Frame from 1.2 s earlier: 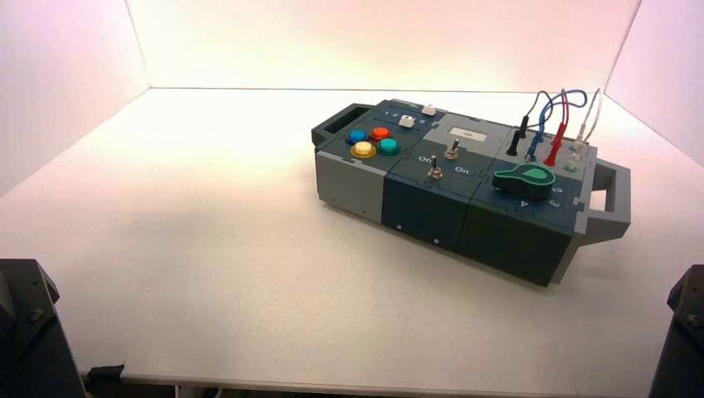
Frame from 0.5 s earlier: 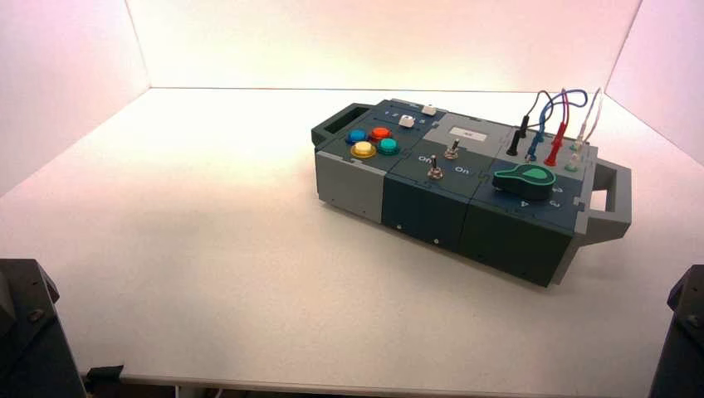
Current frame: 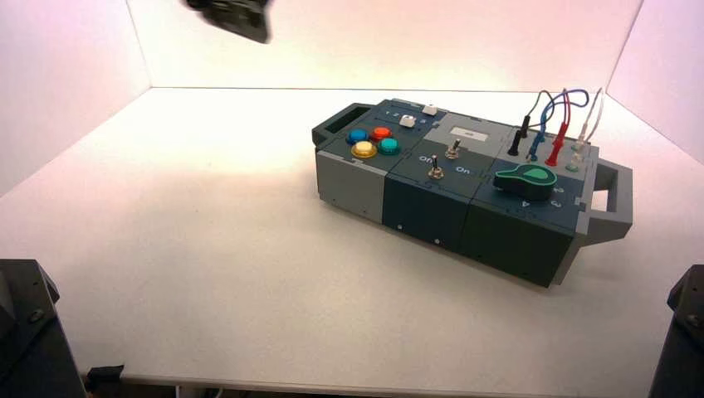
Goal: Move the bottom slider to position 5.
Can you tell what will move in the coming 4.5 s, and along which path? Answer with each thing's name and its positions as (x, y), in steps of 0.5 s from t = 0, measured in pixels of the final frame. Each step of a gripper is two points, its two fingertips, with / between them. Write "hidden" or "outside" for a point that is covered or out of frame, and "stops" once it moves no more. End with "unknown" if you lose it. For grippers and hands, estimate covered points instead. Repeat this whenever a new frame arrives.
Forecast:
robot's left gripper: (253, 31)/(253, 31) (330, 65)/(330, 65) (379, 84)/(379, 84) (382, 100)/(383, 100) (396, 112)/(396, 112) (400, 115)/(400, 115) (407, 117)/(407, 117) (412, 119)/(412, 119) (377, 98)/(377, 98) (369, 75)/(370, 75)

